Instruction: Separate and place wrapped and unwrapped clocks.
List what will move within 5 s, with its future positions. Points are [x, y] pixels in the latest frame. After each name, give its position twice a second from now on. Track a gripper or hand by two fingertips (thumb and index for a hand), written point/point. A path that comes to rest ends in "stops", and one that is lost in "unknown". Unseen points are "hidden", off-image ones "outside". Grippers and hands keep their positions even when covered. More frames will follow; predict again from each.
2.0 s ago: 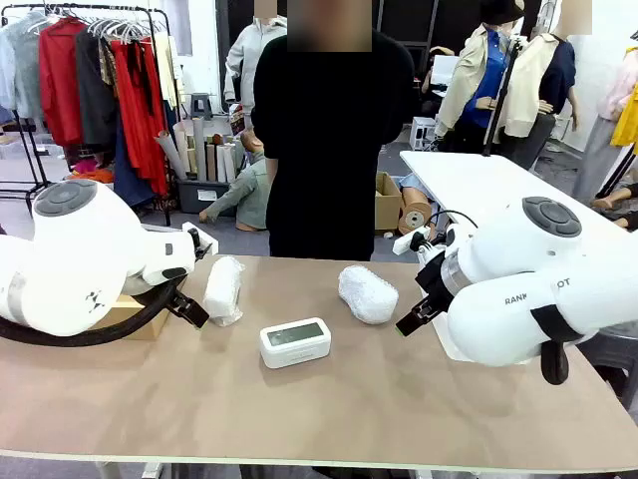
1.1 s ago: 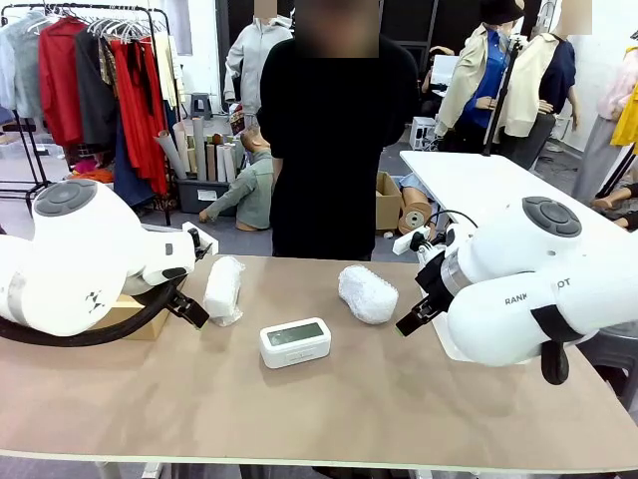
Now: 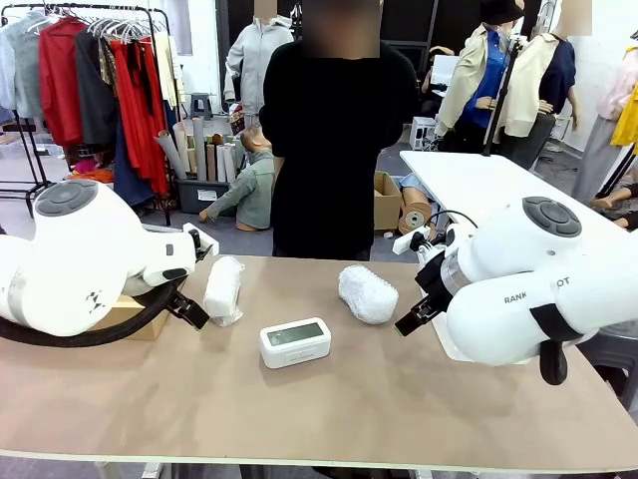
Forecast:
hand on the left: outside outside outside outside [256, 256]/[247, 260] [251, 250]/[244, 254] [250, 250]/[244, 254] [255, 248]/[247, 251] [263, 244]/[253, 246] [266, 247]/[256, 249] [257, 257]/[250, 263]
hand on the right: outside outside outside outside [391, 261]/[399, 266] [390, 258]/[396, 262] [388, 255]/[394, 258] [385, 253]/[392, 256] [384, 250]/[390, 257] [386, 252]/[393, 260] [393, 261]/[401, 266]
robot's left gripper: [202, 326]/[169, 305] [205, 344]/[177, 320] [208, 307]/[192, 283] [210, 296]/[208, 266] [212, 294]/[211, 261] [209, 289]/[209, 258] [193, 254]/[198, 225] [173, 233]/[182, 202] [163, 226]/[174, 200] [159, 222]/[171, 197] [153, 220]/[166, 196]
robot's right gripper: [431, 309]/[400, 330] [417, 309]/[386, 327] [415, 298]/[395, 320] [418, 283]/[410, 310] [419, 280]/[411, 306] [421, 275]/[416, 305] [433, 246]/[439, 279] [457, 220]/[463, 251] [469, 216]/[475, 245] [475, 215]/[483, 242] [477, 212]/[486, 239]

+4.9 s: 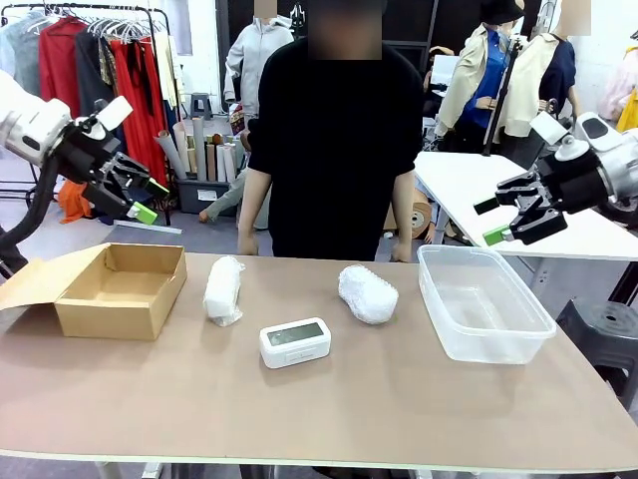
hand on the left: [256, 256]/[249, 262] [259, 258]/[252, 265] [260, 258]/[253, 265] [268, 256]/[262, 260] [285, 246]/[276, 251] [288, 244]/[279, 250] [279, 249]/[271, 254] [271, 251]/[264, 254] [266, 253]/[259, 256] stops
hand on the right: [393, 260]/[400, 265] [396, 262]/[404, 267] [405, 225]/[412, 235] [356, 241]/[348, 254] [336, 260]/[321, 281] [338, 265]/[323, 287] [339, 264]/[325, 286] stops
robot's right gripper: [477, 212]/[486, 239] [478, 213]/[486, 239] [478, 213]/[487, 240] [478, 213]/[487, 240] [478, 213]/[487, 240] [478, 213]/[487, 240] [478, 213]/[487, 240] [478, 213]/[487, 240] [478, 213]/[487, 240] [478, 213]/[487, 240] [447, 218]/[455, 244]

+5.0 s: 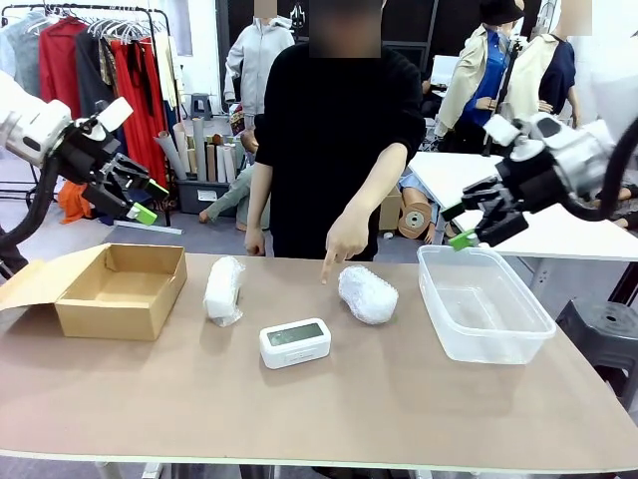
robot's right gripper: [447, 218]/[455, 244] [390, 226]/[398, 253] [367, 249]/[377, 277] [345, 265]/[353, 296] [345, 266]/[352, 296] [339, 269]/[348, 300] [309, 288]/[320, 321] [304, 301]/[317, 332] [301, 312]/[315, 343] [294, 313]/[308, 344] [290, 319]/[303, 349]

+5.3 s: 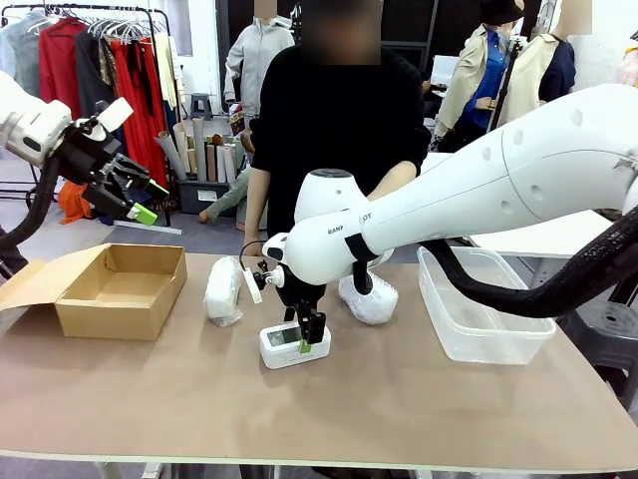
white digital clock: [295, 342] [296, 344] [297, 347] [293, 344] [294, 303] [295, 252] [299, 202] [304, 179] [308, 167] stops
robot's right gripper: [290, 321]/[303, 352] [289, 330]/[302, 360] [290, 336]/[301, 360] [286, 334]/[297, 358] [289, 295]/[298, 318] [290, 242]/[296, 264] [294, 194]/[296, 215] [304, 161]/[302, 181] stops

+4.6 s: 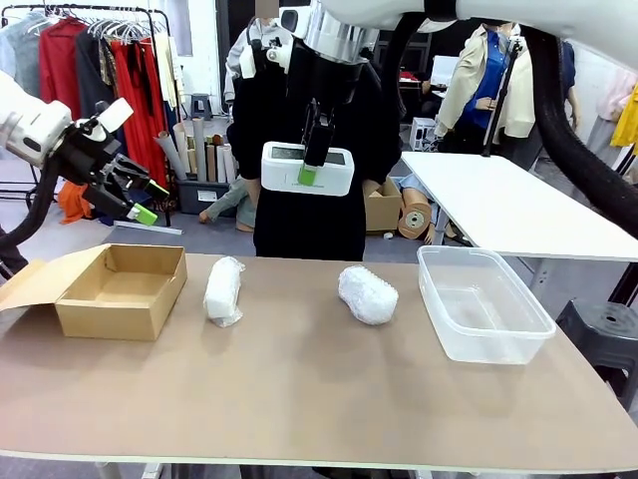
white digital clock: [307, 169] [307, 170] [360, 164] [411, 176] [442, 204] [452, 218] [451, 220] [464, 227] [477, 235] [487, 246] [487, 268]
robot's right gripper: [306, 158]/[304, 180] [306, 160]/[304, 181] [366, 149]/[362, 167] [419, 165]/[406, 182] [454, 199]/[436, 220] [460, 208]/[440, 229] [458, 209]/[437, 230] [472, 217]/[447, 233] [492, 227]/[463, 237] [501, 240]/[469, 243] [499, 266]/[467, 266]

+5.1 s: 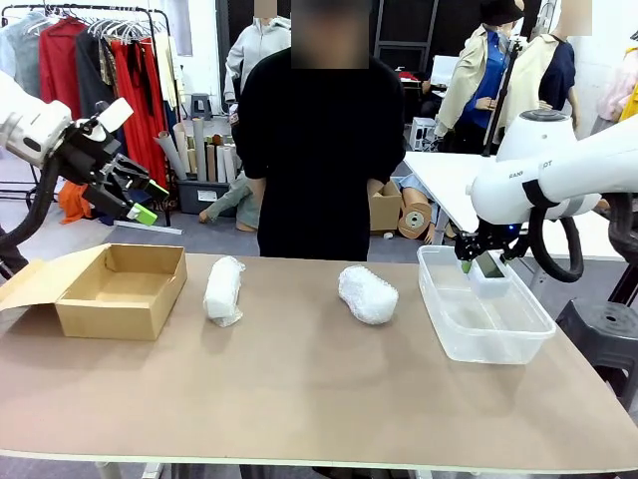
white digital clock: [486, 272] [486, 272] [487, 282] [483, 294] [479, 304] [477, 310] stops
robot's right gripper: [499, 268]/[468, 268] [499, 269]/[467, 269] [501, 282]/[470, 282] [497, 291]/[466, 289] [494, 303]/[464, 301] [492, 309]/[462, 307] [493, 310]/[461, 307] [497, 309]/[459, 307] [497, 295]/[459, 293] [501, 290]/[462, 288] [501, 291]/[462, 290]

